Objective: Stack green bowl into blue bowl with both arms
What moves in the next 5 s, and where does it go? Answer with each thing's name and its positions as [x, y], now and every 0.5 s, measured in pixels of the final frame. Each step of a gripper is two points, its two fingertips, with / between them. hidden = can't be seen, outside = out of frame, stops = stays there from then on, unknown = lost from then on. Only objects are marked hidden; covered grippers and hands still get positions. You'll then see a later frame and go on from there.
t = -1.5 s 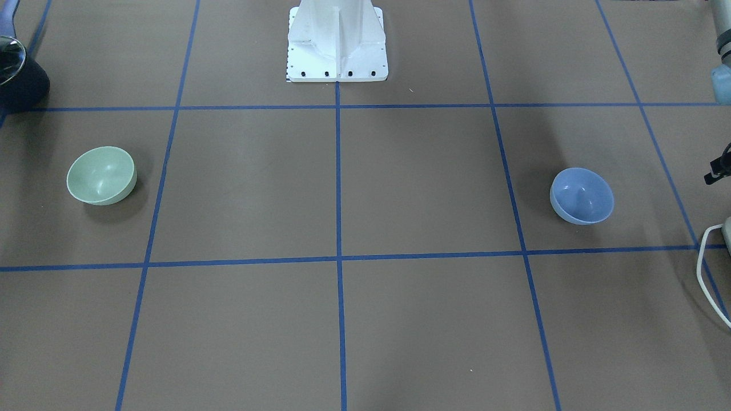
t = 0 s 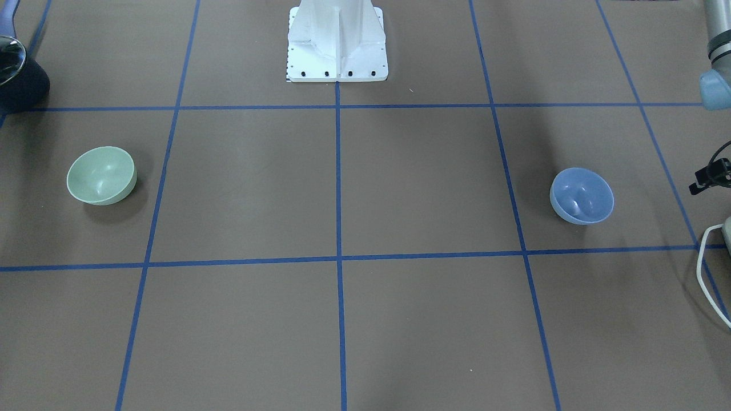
blue bowl: [581, 196] [581, 196] [581, 196] [581, 196] [581, 196] [581, 196] [578, 196] [572, 196] [552, 197] [516, 199] [435, 199]
robot's left gripper: outside/[699, 191] [706, 202]/[667, 200] [679, 207]/[640, 204] [643, 208]/[607, 204] [633, 206]/[598, 203] [617, 204]/[592, 201] [612, 202]/[590, 199] [604, 200]/[599, 200] [589, 195]/[588, 195] [541, 198]/[539, 198] [460, 195]/[458, 195]
robot's right gripper: outside outside outside outside outside outside outside outside outside outside [4, 183]/outside

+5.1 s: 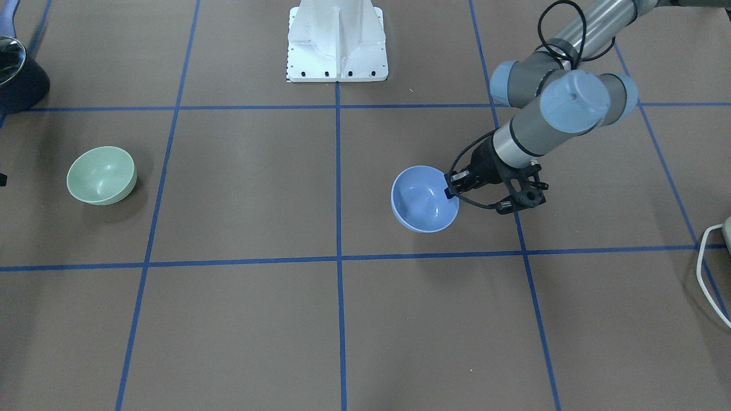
blue bowl: [425, 199] [393, 198] [360, 197] [345, 197] stops
robot's left gripper: [451, 194]/[449, 195] [402, 187]/[400, 187] [380, 189]/[378, 190] [377, 193]/[373, 194] [386, 191]/[363, 193] [420, 196]/[381, 198] [481, 213]/[439, 214] [504, 220]/[461, 220] stops
robot's right gripper: [5, 183]/outside [10, 183]/outside [14, 181]/outside [16, 181]/outside [16, 181]/outside [24, 185]/outside [58, 189]/[8, 203] [66, 184]/[19, 198] [68, 180]/[26, 196] [85, 175]/[46, 191] [93, 178]/[61, 192]

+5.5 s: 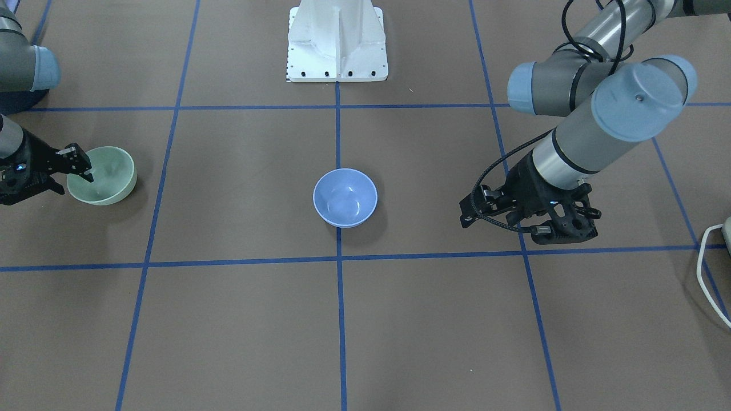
green bowl: [102, 176] [106, 174] [109, 173] [112, 173] [129, 179] [151, 187] [198, 189] [267, 186] [307, 186] [326, 189] [346, 191]
robot's left gripper: [506, 222]/[464, 222] [506, 222]/[464, 223] [507, 223]/[464, 224] [507, 224]/[465, 225] [509, 225]/[467, 226] [515, 227]/[473, 227] [547, 232]/[504, 230] [579, 234]/[536, 230] [589, 234]/[546, 229] stops
robot's right gripper: [93, 180]/[65, 192] [90, 184]/[79, 189] [87, 187]/[85, 188] [89, 187]/[87, 188] [97, 191]/[96, 192] [117, 199]/[116, 200] [162, 207]/[160, 208] [235, 197]/[233, 197] [298, 196]/[296, 196] [314, 202]/[312, 202] [320, 201]/[318, 201]

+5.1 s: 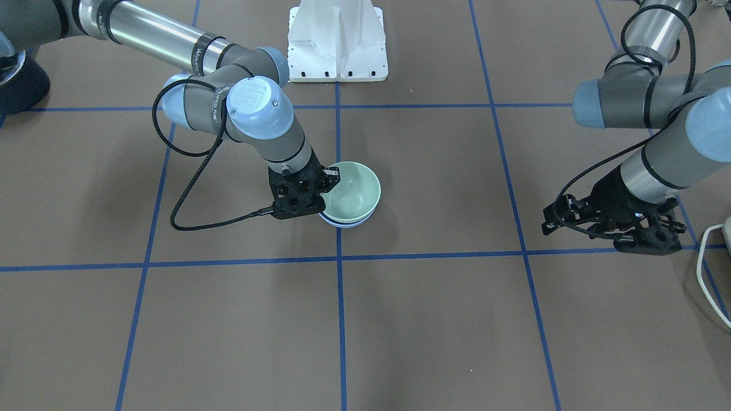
robot's left gripper: [588, 234]/[545, 230] [588, 235]/[545, 230] [587, 235]/[545, 231] [587, 235]/[544, 231] [587, 235]/[544, 231] [587, 235]/[545, 231] [587, 235]/[545, 231] [587, 235]/[544, 232] [597, 238]/[553, 234] [675, 248]/[626, 242] outside/[702, 234]
robot's right gripper: [320, 201]/[318, 201] [322, 200]/[320, 200] [321, 202]/[319, 203] [320, 202]/[318, 203] [321, 201]/[320, 201] [329, 199]/[312, 202] [338, 195]/[298, 203] [335, 195]/[291, 206] [279, 208]/[236, 221] [153, 235]/[105, 245] [22, 235]/outside

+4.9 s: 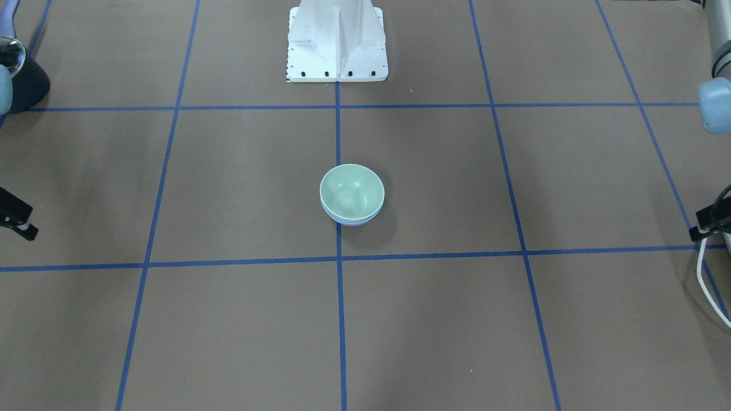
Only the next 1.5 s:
robot's left gripper: outside/[693, 236] outside outside outside
robot's right gripper: [36, 238]/outside outside outside outside

